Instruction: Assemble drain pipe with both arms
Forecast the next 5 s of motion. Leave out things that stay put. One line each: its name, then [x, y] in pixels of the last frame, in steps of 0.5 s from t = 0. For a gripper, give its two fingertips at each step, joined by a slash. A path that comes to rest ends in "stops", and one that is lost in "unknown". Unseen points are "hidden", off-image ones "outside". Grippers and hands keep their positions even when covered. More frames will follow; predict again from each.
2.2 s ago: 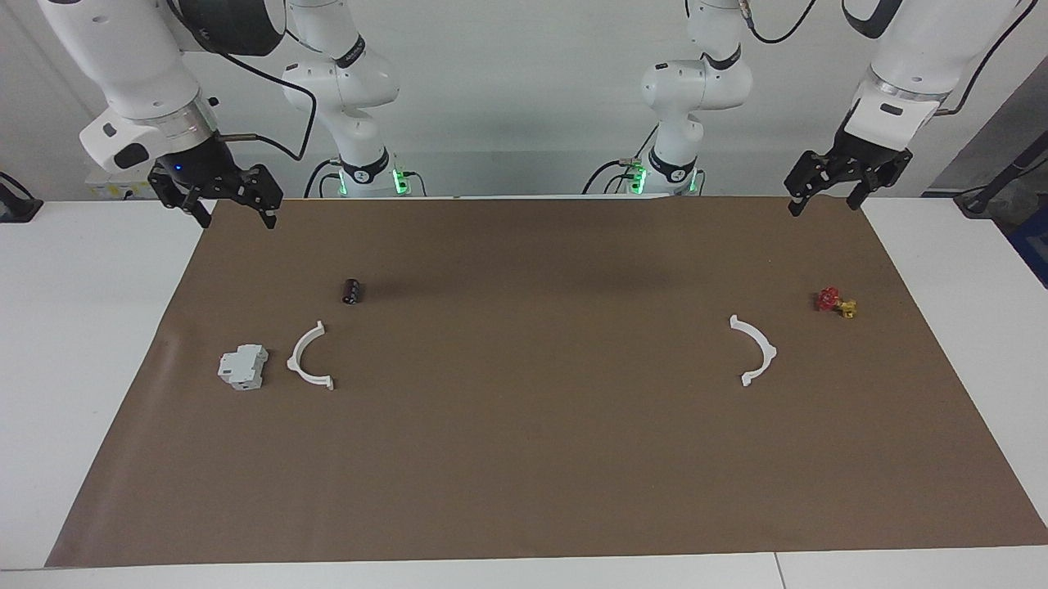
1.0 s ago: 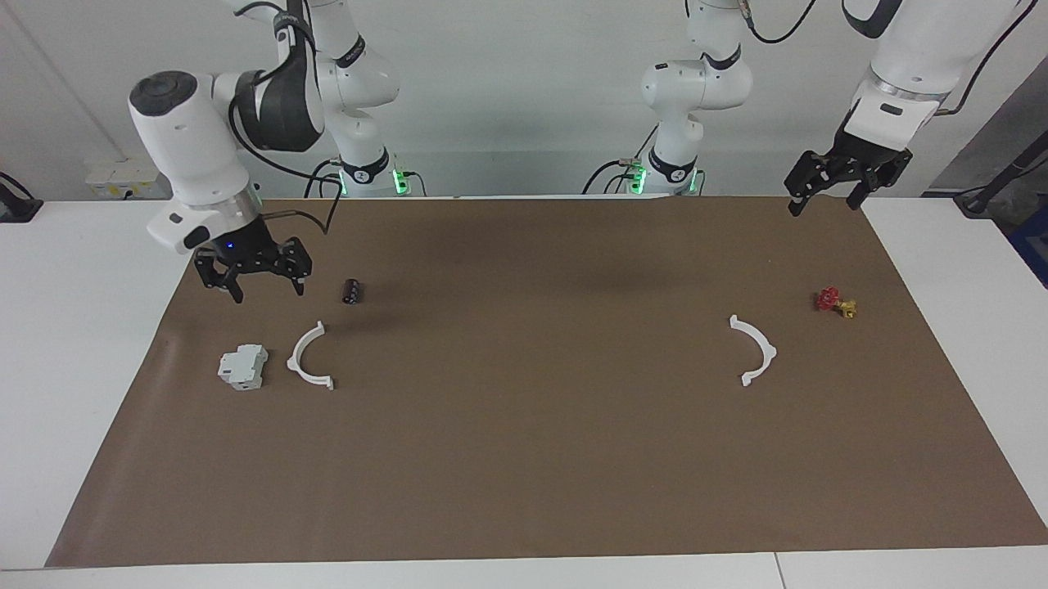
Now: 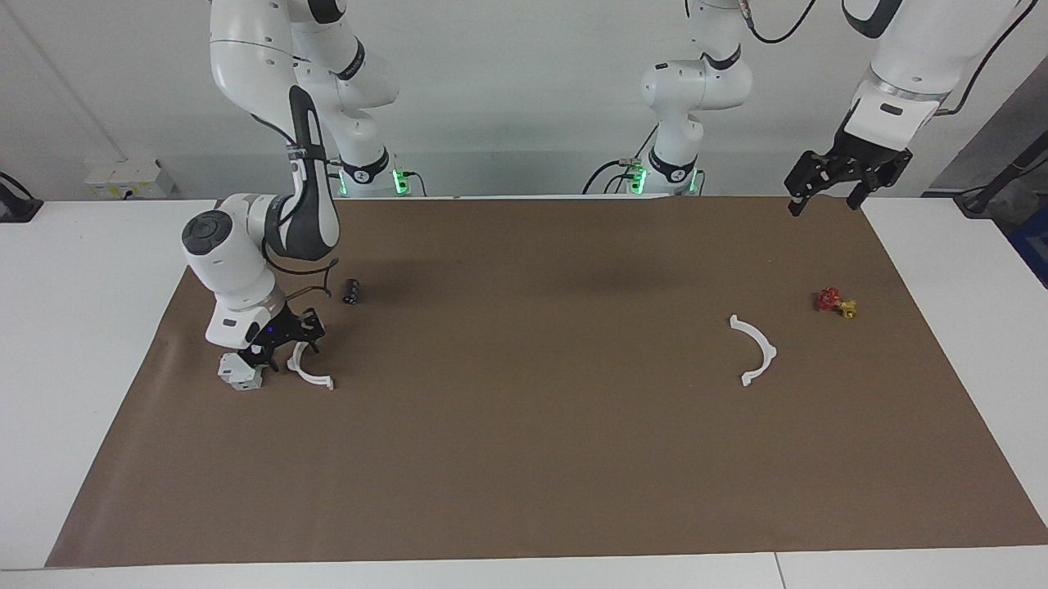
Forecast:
white half-ring pipe clamp: [308, 355] [312, 350] [352, 346] [452, 332] [511, 335] stops
robot's left gripper: [799, 211]/[853, 205] [799, 211]/[853, 205] [799, 211]/[853, 205] [799, 211]/[853, 205] [799, 211]/[853, 205] [799, 211]/[853, 205] [799, 211]/[853, 205] [799, 211]/[853, 205] [791, 210]/[845, 203] [804, 220]/[856, 212] [787, 268]/[832, 257]
robot's right gripper: [275, 368]/[313, 351] [290, 369]/[300, 365] [335, 359]/[346, 356] [455, 336]/[466, 335] [491, 342]/[501, 342] [493, 341]/[503, 340] [495, 337]/[512, 335] [466, 338]/[511, 335] [338, 318]/[389, 319] [249, 265]/[302, 268] [217, 228]/[276, 227]

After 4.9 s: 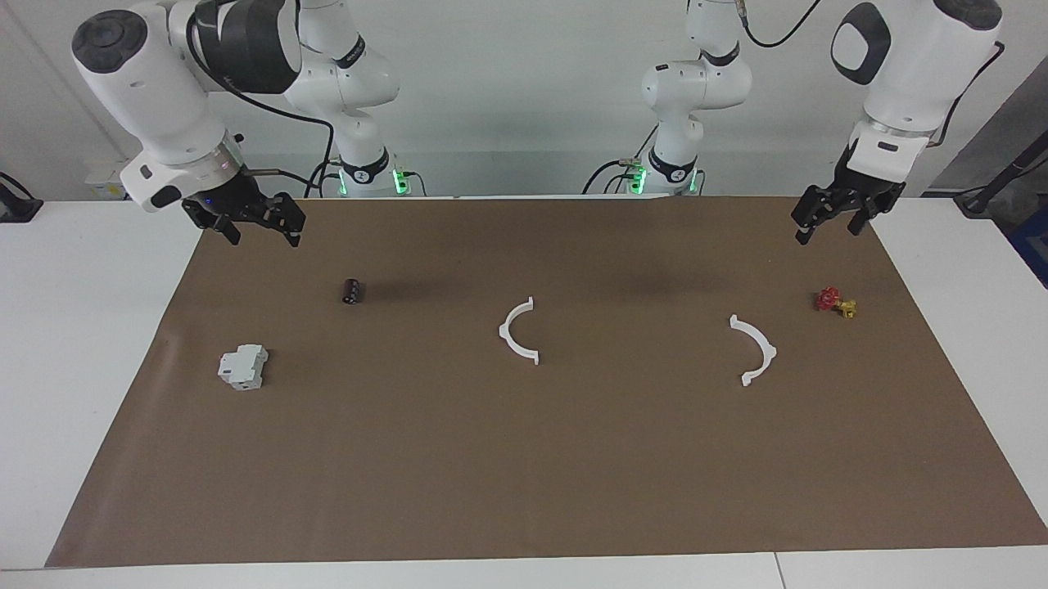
white half-ring pipe clamp: [755, 350] [755, 350] [755, 350] [755, 350] [755, 350] [751, 351] [730, 348] [685, 337] [602, 321] [574, 320] [564, 324]
robot's left gripper: [791, 260]/[837, 250] [759, 323]/[799, 313] [748, 333]/[788, 326] [745, 346]/[785, 338] [751, 348]/[789, 339] [753, 353]/[777, 349] [758, 346]/[767, 344] [684, 333]/[692, 330] [607, 315]/[614, 312] [580, 318]/[589, 314] [569, 318]/[578, 316]
robot's right gripper: [223, 228]/[282, 227] [199, 233]/[257, 232] [198, 233]/[256, 233] [195, 236]/[254, 236] [195, 236]/[254, 236] [195, 236]/[254, 236] [195, 236]/[254, 236] [196, 237]/[254, 236] [195, 239]/[255, 239] [192, 240]/[252, 241] [188, 228]/[249, 229]

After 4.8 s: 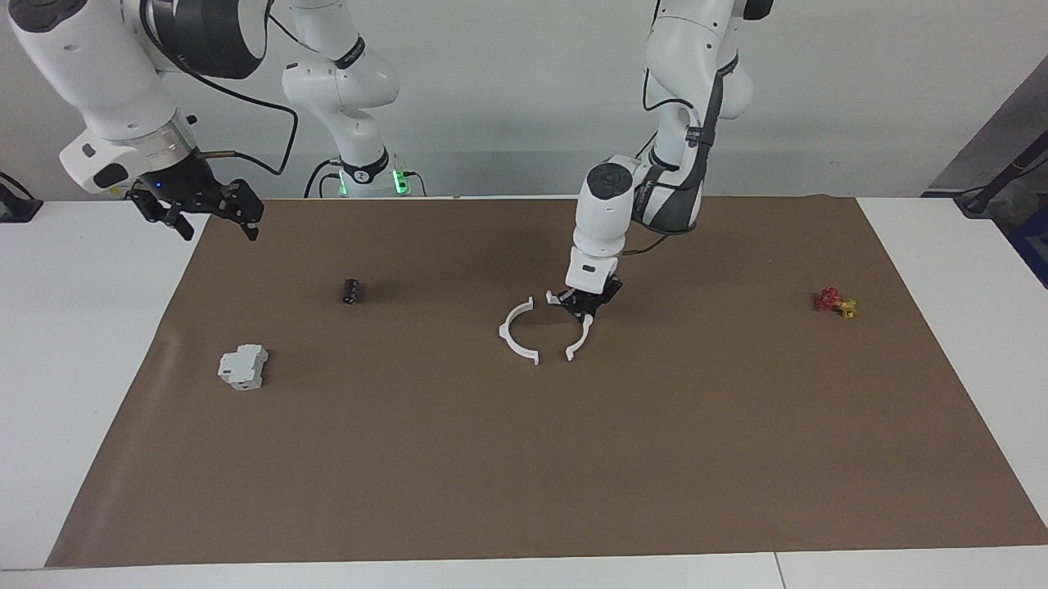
robot's left gripper: [578, 320]/[586, 317] [563, 320]/[571, 318] [562, 324]/[570, 322] [563, 327]/[571, 325] [563, 327]/[572, 325] [559, 325]/[567, 324] [551, 326]/[575, 321] [546, 325]/[585, 317] [618, 310]/[663, 301] [785, 248]/[839, 244] [834, 180]/[894, 180]

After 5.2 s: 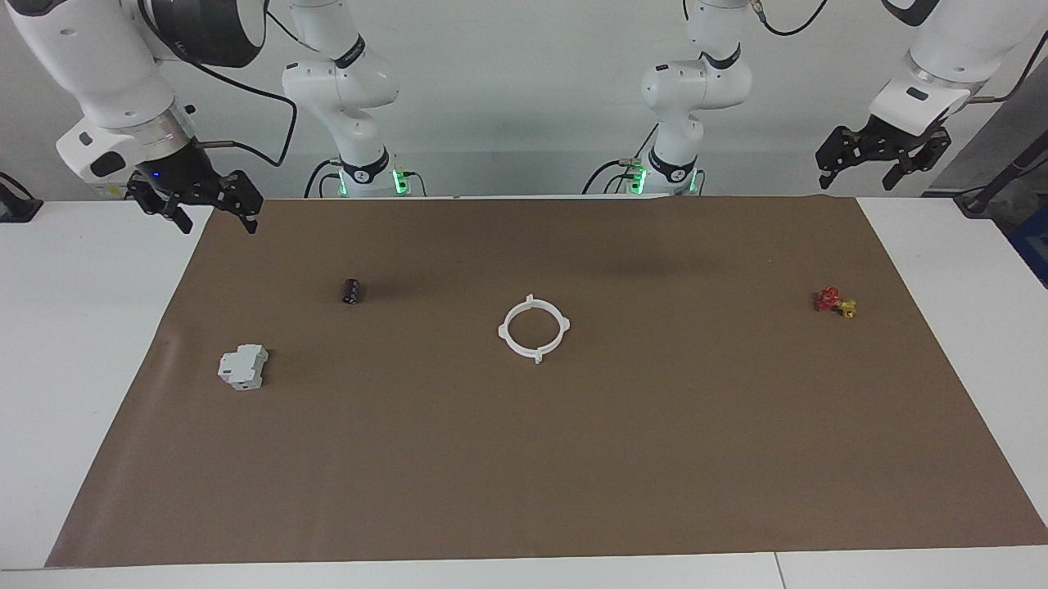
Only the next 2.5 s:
robot's left gripper: [830, 183]/[889, 183] [805, 182]/[861, 183] [781, 197]/[836, 193] stops

